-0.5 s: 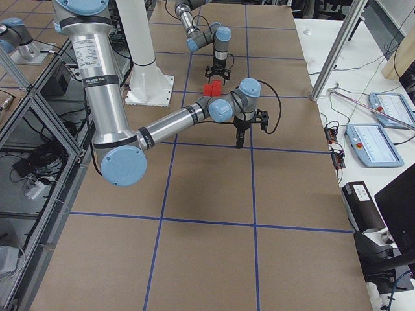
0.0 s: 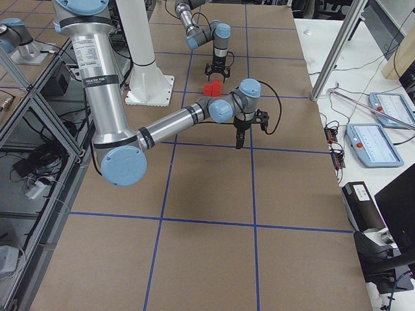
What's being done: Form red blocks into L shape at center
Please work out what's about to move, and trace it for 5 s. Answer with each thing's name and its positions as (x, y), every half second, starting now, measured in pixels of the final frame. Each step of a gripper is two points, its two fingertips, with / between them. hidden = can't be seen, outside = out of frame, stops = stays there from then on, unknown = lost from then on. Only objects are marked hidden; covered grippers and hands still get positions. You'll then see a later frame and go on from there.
robot's left gripper: (208, 79)/(222, 81) (201, 59)/(213, 63) (210, 33)/(219, 38) (227, 9)/(230, 14) outside/(233, 2) outside stops
robot's right gripper: (238, 133)/(238, 148) (238, 134)/(238, 149) (240, 133)/(239, 148) (248, 143)/(246, 160) (246, 166)/(245, 186) (249, 167)/(250, 188) (248, 172)/(249, 194) (246, 179)/(247, 201) (246, 181)/(247, 203) stops

